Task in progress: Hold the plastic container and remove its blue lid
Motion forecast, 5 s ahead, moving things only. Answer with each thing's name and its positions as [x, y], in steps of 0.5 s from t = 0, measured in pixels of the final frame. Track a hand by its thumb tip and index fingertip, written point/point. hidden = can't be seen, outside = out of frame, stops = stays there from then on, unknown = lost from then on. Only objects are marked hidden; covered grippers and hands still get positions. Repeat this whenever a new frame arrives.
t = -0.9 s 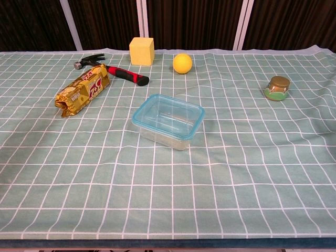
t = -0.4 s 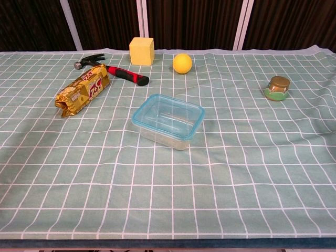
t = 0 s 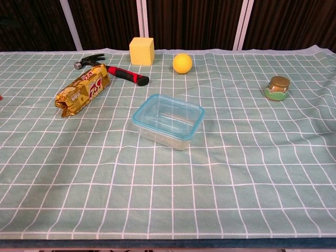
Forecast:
clear plastic container: [168, 124] [168, 124] [168, 124] [168, 123] [173, 122] [184, 121] [188, 127] [191, 130] [195, 136] [199, 136] [202, 139]
translucent blue lid: [169, 116] [169, 116] [169, 116] [169, 116] [173, 115] [185, 114] [189, 119] [192, 122] [196, 128] [200, 128] [203, 130]
left robot hand: [2, 98]/[20, 25] [84, 112]/[108, 57] [128, 127]/[152, 80] [150, 137]/[175, 94] [157, 137]/[181, 96] [167, 135]/[193, 97] [170, 140]/[199, 101] [172, 143]/[201, 105] [176, 149]/[204, 110] [182, 149]/[207, 110] [184, 152]/[209, 112]
right robot hand: outside outside outside outside outside outside outside [275, 149]/[274, 80] [228, 145]/[235, 82] [224, 157]/[230, 95] [219, 158]/[227, 97]

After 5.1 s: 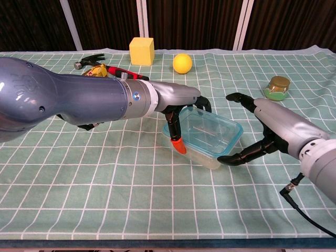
clear plastic container: [202, 140] [203, 140] [201, 139] [200, 138] [199, 137] [199, 137] [200, 140] [203, 136] [202, 130] [195, 135] [185, 138]
translucent blue lid: [203, 131] [204, 131] [201, 131] [201, 129] [200, 128] [200, 126] [201, 123] [207, 111] [213, 109] [229, 102] [243, 83]
left robot hand: [185, 153]/[210, 113] [185, 153]/[211, 113] [183, 153]/[208, 113] [183, 153]/[207, 112] [182, 152]/[207, 112] [181, 152]/[207, 112] [182, 154]/[209, 114] [179, 146]/[207, 101] [174, 138]/[203, 88] [166, 122]/[195, 74] [155, 108]/[184, 56]
right robot hand: [218, 159]/[226, 98] [220, 161]/[229, 100] [219, 160]/[229, 100] [219, 155]/[232, 97] [218, 150]/[233, 94] [215, 146]/[233, 91] [215, 139]/[232, 82] [226, 123]/[236, 107] [227, 116]/[238, 116] [228, 93]/[242, 99] [242, 75]/[255, 80]

